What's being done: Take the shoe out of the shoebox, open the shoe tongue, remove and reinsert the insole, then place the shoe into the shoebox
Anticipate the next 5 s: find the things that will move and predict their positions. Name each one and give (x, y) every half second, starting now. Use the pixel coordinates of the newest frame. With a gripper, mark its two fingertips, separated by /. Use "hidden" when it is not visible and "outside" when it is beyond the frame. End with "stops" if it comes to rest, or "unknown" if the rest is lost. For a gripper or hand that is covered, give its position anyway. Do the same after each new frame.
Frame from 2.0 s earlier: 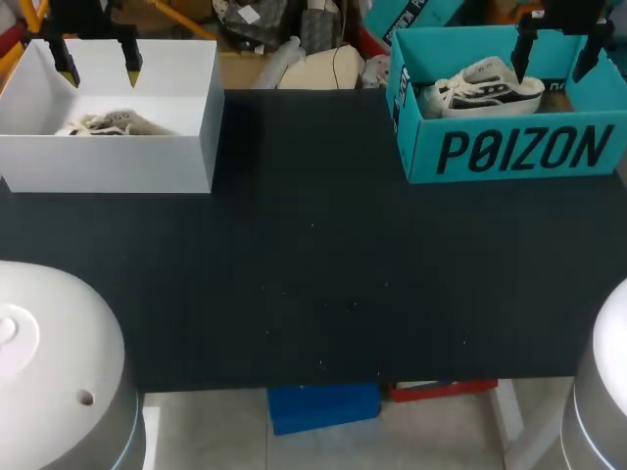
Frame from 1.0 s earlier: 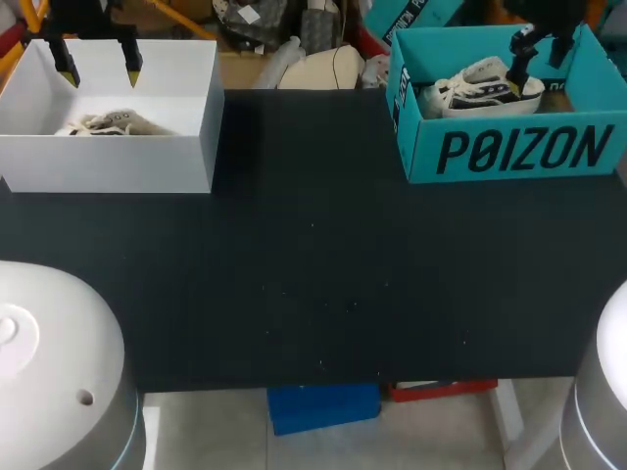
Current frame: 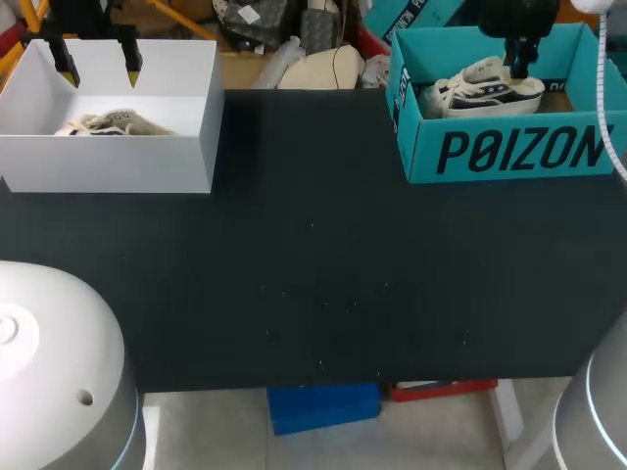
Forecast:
black and white sneaker: (481, 96) (481, 96) (481, 96) (481, 96) (496, 91) (529, 61) (506, 48) (428, 62) (372, 140) (342, 202) (333, 223)
blue insole: hidden hidden hidden hidden hidden hidden hidden hidden (357, 179) (345, 203) hidden
robot's right gripper: (510, 85)/(507, 66) (500, 93)/(497, 80) (492, 106)/(490, 97) (491, 111)/(490, 107) (506, 98)/(506, 97) (536, 72)/(536, 71) (519, 58)/(519, 57) (435, 74)/(435, 73) (367, 164)/(367, 162) (345, 223)/(345, 222) (339, 251)/(339, 250)

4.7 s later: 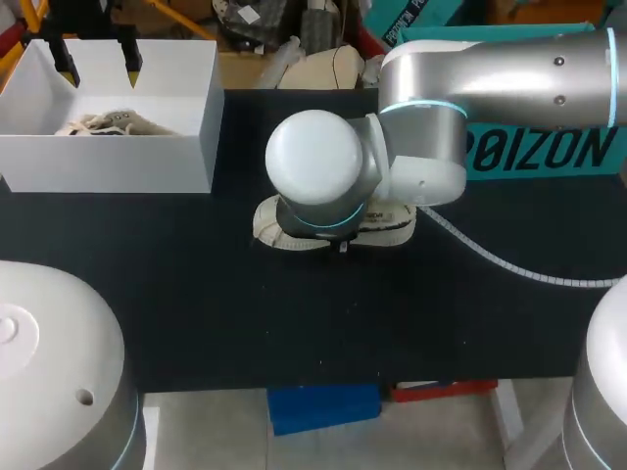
black and white sneaker: (334, 218) (332, 226) (330, 234) (328, 240) stops
robot's right gripper: (341, 236)/(341, 235) (337, 260)/(337, 256) (345, 249)/(342, 209) (382, 224)/(369, 178) (404, 220)/(390, 174) (406, 220)/(392, 174) (402, 231)/(391, 185) (410, 238)/(404, 194) (406, 242)/(400, 202) (393, 258)/(389, 219) (383, 264)/(381, 227)

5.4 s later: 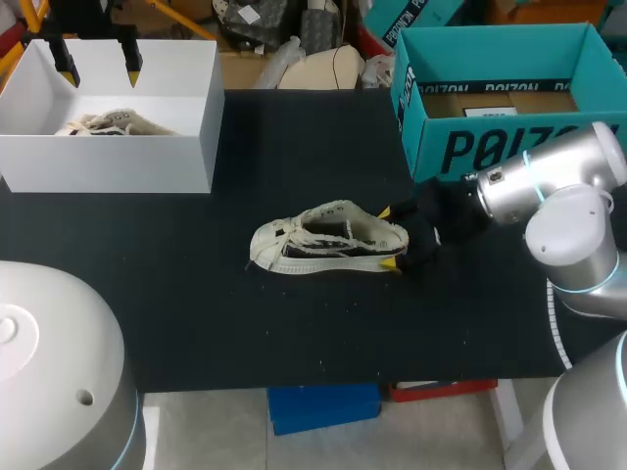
robot's left gripper: (80, 84)/(131, 84) (80, 84)/(131, 84) (109, 82)/(162, 82) (189, 134)/(244, 139) (197, 139)/(252, 145) (241, 168)/(297, 175) (288, 197)/(339, 212) (313, 212)/(359, 227) (313, 222)/(355, 239) (318, 230)/(336, 239) (327, 226)/(328, 226)

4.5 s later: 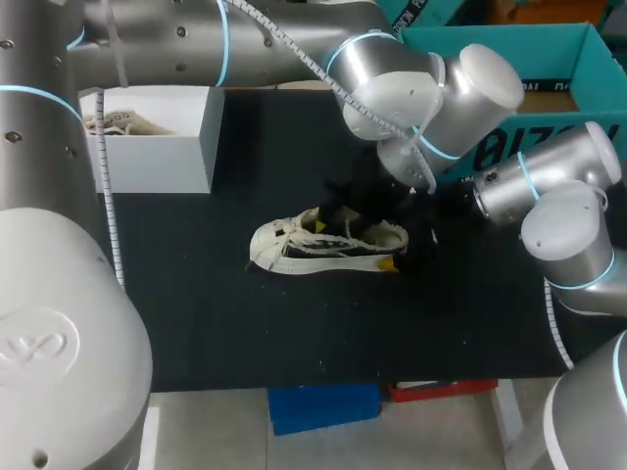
robot's left gripper: (318, 230)/(336, 239) (327, 226)/(328, 226) (300, 213)/(301, 213) (255, 217)/(281, 226) (228, 237)/(275, 249) (223, 229)/(270, 237) (213, 224)/(262, 230) (226, 209)/(274, 216) (284, 199)/(297, 204) (304, 208)/(304, 208) (309, 205)/(309, 205)

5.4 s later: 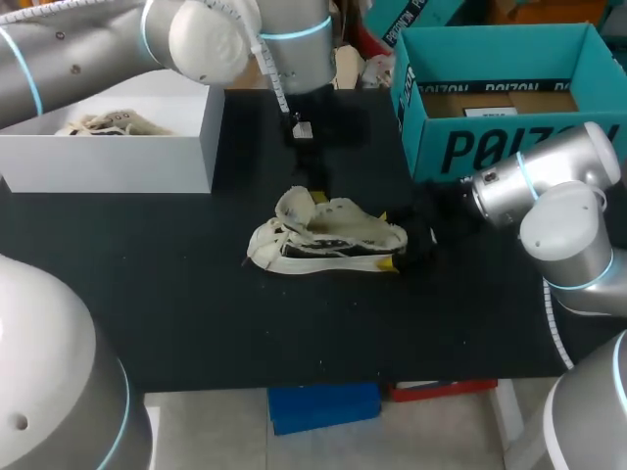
robot's left gripper: (324, 201)/(324, 201) (341, 217)/(341, 217) (341, 232)/(341, 232) (343, 256)/(343, 256) (346, 261)/(346, 261) (347, 260)/(346, 265) (343, 252)/(341, 262) (332, 244)/(330, 261) (330, 234)/(329, 254) (330, 255)/(329, 257) (334, 253)/(334, 255)

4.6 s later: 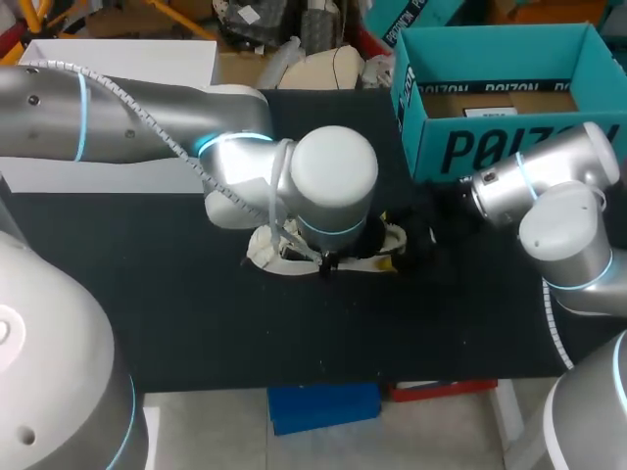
blue insole: hidden hidden hidden (340, 240) (351, 240) (353, 240) (353, 240) (360, 234) (376, 219) (393, 202) (389, 186)
robot's left gripper: (331, 255)/(330, 257) (334, 253)/(334, 255) (332, 236)/(332, 237) (337, 241)/(337, 242) (354, 235)/(353, 244) (365, 233)/(361, 251) (387, 230)/(382, 248) (394, 234)/(393, 239) (392, 226)/(392, 231) (429, 185)/(429, 190) (404, 158)/(403, 162)

